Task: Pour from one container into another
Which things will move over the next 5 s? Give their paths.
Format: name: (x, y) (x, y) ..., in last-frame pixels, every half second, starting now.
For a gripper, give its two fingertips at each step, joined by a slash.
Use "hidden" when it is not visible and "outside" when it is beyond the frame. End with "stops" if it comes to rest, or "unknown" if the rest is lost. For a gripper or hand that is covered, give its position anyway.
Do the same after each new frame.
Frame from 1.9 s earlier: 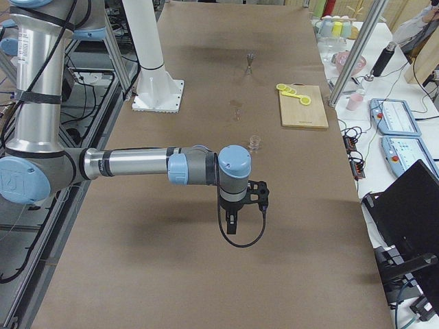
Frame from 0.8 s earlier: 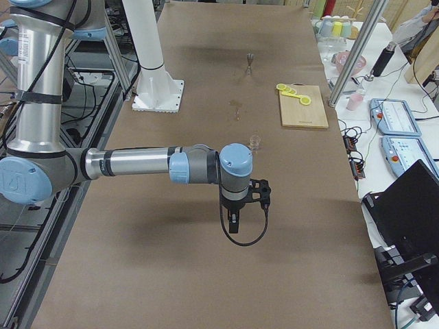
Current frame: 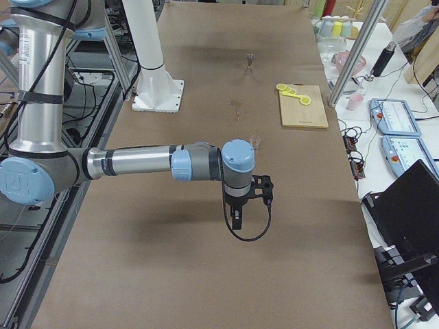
robot's right gripper: (235, 202)/(237, 226) (237, 197)/(238, 221) (239, 189)/(243, 212) (238, 170)/(246, 191) (233, 147)/(246, 163) (228, 140)/(244, 152) (228, 144)/(246, 153) (227, 150)/(246, 157) (233, 152)/(252, 157) (239, 154)/(258, 156) (243, 155)/(261, 155)

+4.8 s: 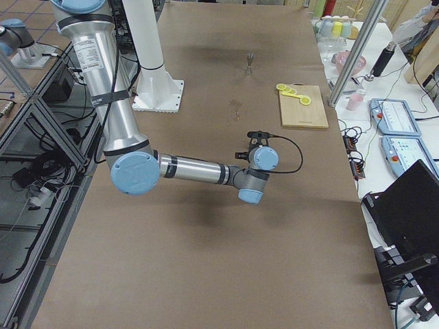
robot's left gripper: (243, 0)/(243, 5) (243, 0)/(244, 5) (243, 0)/(244, 5) (244, 0)/(245, 5) (245, 0)/(247, 6) outside/(252, 0) outside/(255, 5) (249, 10)/(253, 16) (242, 28)/(245, 34) (235, 38)/(237, 45) (242, 32)/(244, 41)
robot's right gripper: (242, 155)/(261, 156) (244, 156)/(262, 155) (246, 156)/(264, 156) (248, 155)/(266, 155) (250, 152)/(268, 153) (250, 148)/(268, 149) (250, 145)/(268, 147) (247, 143)/(264, 144) (244, 142)/(261, 143) stops

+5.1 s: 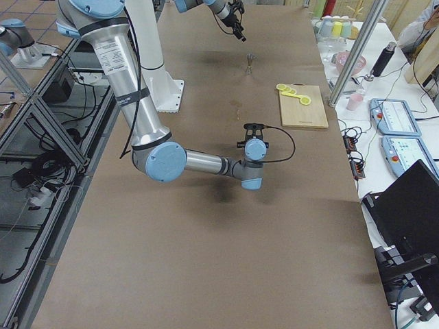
robot's left gripper: (242, 31)/(245, 41) (238, 42)/(242, 50) (236, 48)/(240, 55) (235, 53)/(239, 59) (235, 56)/(238, 63) (237, 60)/(240, 67) (240, 60)/(243, 67) (242, 62)/(246, 70) (246, 61)/(250, 68) (249, 60)/(253, 66) (250, 61)/(254, 67)
robot's right gripper: (244, 143)/(260, 143) (243, 145)/(260, 145) (243, 145)/(259, 146) (244, 145)/(259, 146) (244, 145)/(259, 146) (245, 145)/(258, 145) (246, 145)/(257, 145) (248, 144)/(257, 144) (249, 143)/(258, 143) (252, 138)/(262, 138) (255, 134)/(264, 134)

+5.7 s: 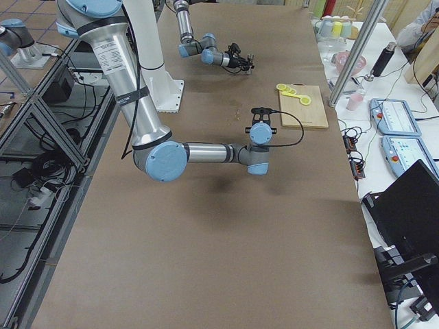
small clear glass cup: hidden hidden hidden hidden (263, 101) (259, 99) (253, 96) (249, 94) (248, 93) (247, 93) (245, 91)
steel jigger: (250, 64) (254, 59) (258, 55) (256, 63) (254, 70) hidden hidden hidden hidden hidden hidden
robot's left gripper: (252, 64)/(254, 67) (257, 60)/(258, 62) (261, 57)/(262, 59) (258, 68)/(258, 70) (255, 75)/(254, 77) (254, 79)/(252, 81) (249, 82)/(247, 83) (243, 86)/(240, 87) (235, 88)/(232, 89) (233, 88)/(230, 89) (232, 87)/(229, 88)
robot's right gripper: (256, 129)/(266, 129) (258, 122)/(267, 122) (260, 111)/(270, 112) (262, 107)/(272, 108) (262, 105)/(271, 106) (255, 101)/(265, 102) (249, 99)/(259, 99) (245, 97)/(255, 97) (245, 97)/(254, 97) (244, 99)/(253, 98) (243, 95)/(253, 94)

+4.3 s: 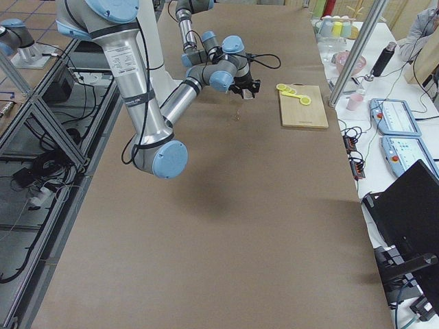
small clear glass cup: (248, 93) (246, 92) (244, 88) (240, 82) (236, 81) (233, 81) (231, 80) (229, 80) (231, 80) (235, 79) (237, 79)
robot's right gripper: (244, 98)/(254, 97) (243, 99)/(253, 97) (242, 91)/(252, 90) (237, 86)/(247, 85) (233, 85)/(242, 84) (231, 85)/(241, 84) (228, 84)/(237, 84) (224, 84)/(234, 84) (226, 85)/(235, 84) (230, 84)/(240, 84) (233, 84)/(243, 84)

